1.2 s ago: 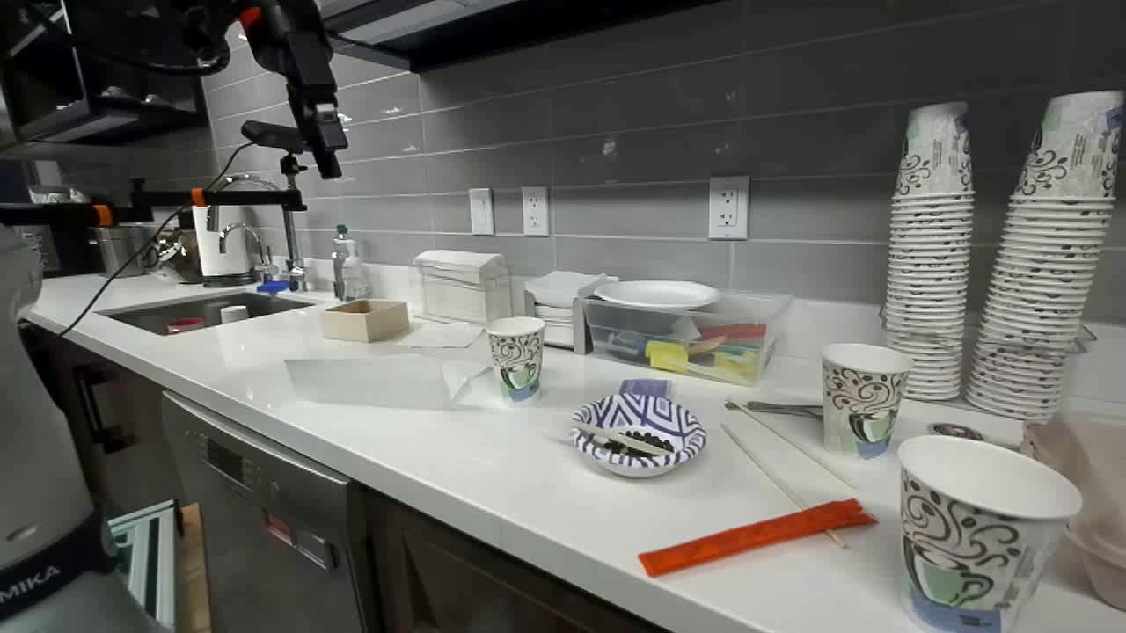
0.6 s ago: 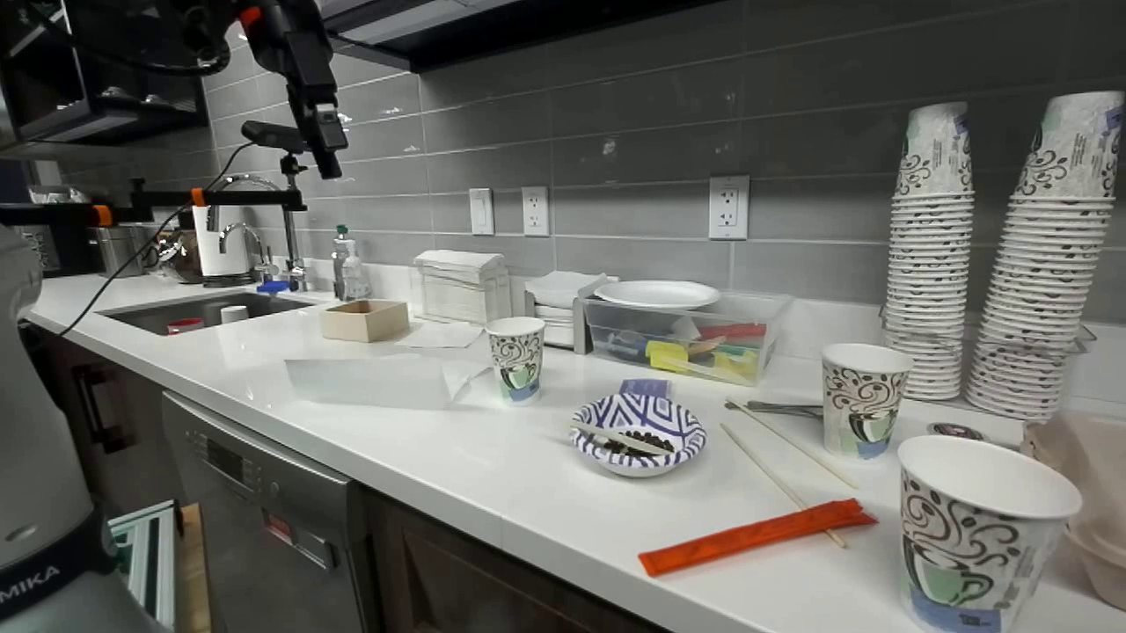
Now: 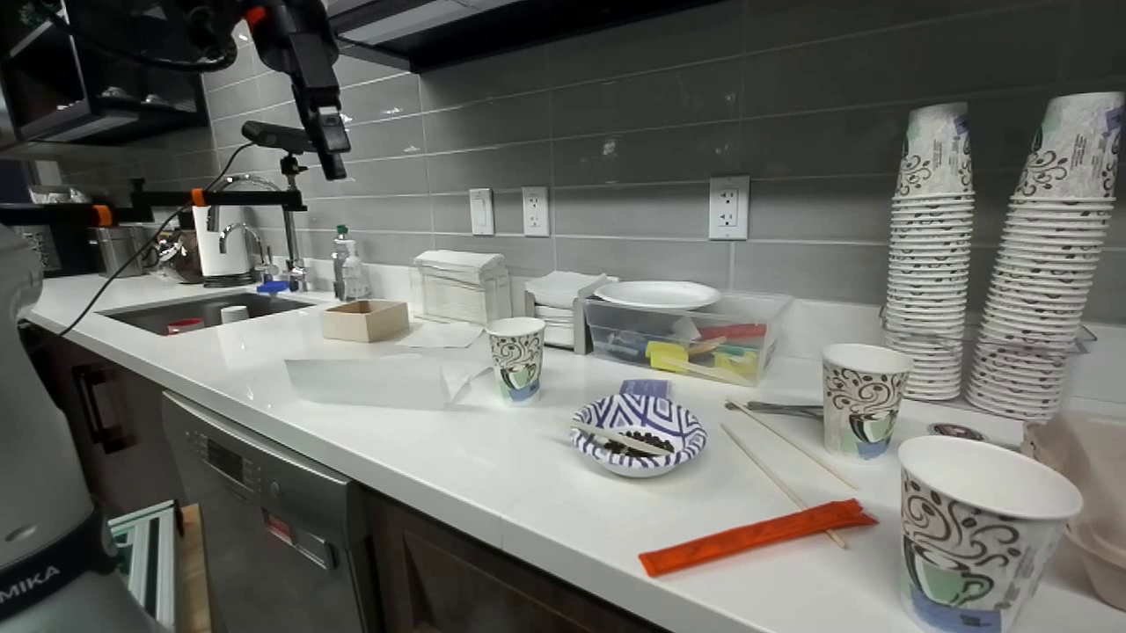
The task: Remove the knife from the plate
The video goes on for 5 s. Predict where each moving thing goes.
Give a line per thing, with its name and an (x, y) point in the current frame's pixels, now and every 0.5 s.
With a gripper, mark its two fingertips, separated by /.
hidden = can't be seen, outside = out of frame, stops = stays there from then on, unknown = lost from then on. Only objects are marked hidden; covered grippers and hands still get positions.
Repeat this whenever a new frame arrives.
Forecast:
white plastic knife: (621, 438) (621, 438) (621, 438) (621, 438) (621, 438) (621, 438) (621, 438) (621, 438) (622, 438) (622, 434) (608, 392)
gripper: (345, 152)/(341, 178) (402, 207)/(406, 211) (478, 290)/(480, 274) (543, 338)/(537, 316) (588, 373)/(574, 343) (614, 410)/(595, 375) (617, 436)/(602, 400) (608, 438)/(602, 421) (603, 443)/(598, 428) (601, 442)/(599, 436) (592, 406)/(590, 401)

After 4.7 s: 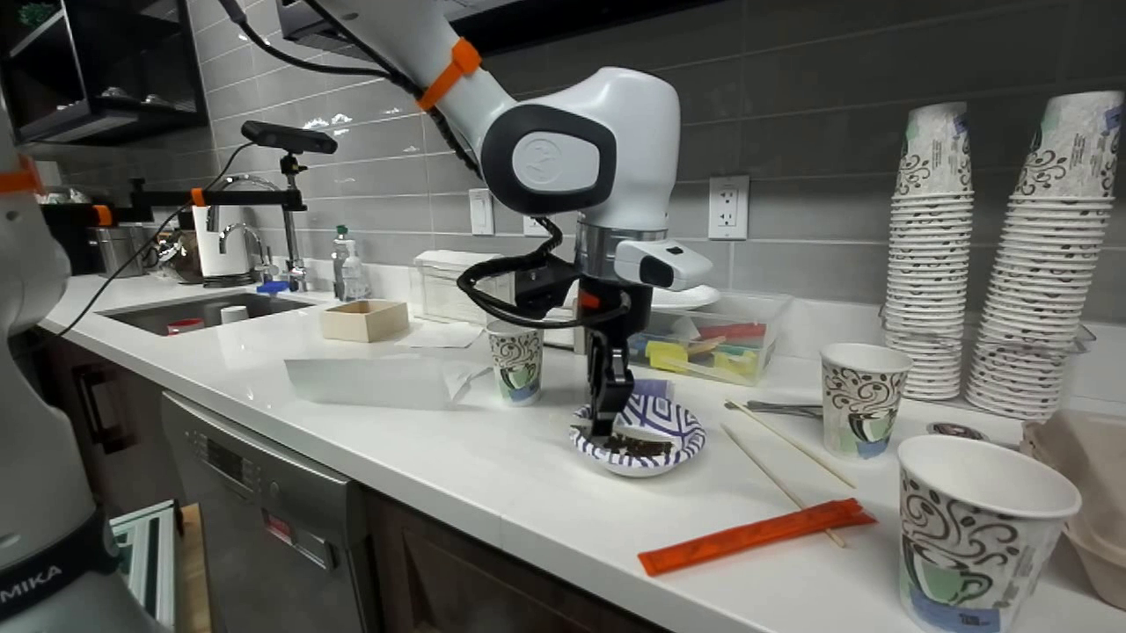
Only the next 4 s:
white plastic knife: (621, 431) (596, 358) (575, 363) (555, 376) (541, 417) (538, 433) stops
gripper: (601, 434)/(599, 428) (586, 368)/(583, 364) (567, 332)/(562, 330) (563, 383)/(558, 380) (552, 423)/(548, 419) (552, 428)/(538, 417) (544, 375)/(508, 359) (497, 332)/(460, 318) (447, 237)/(415, 236)

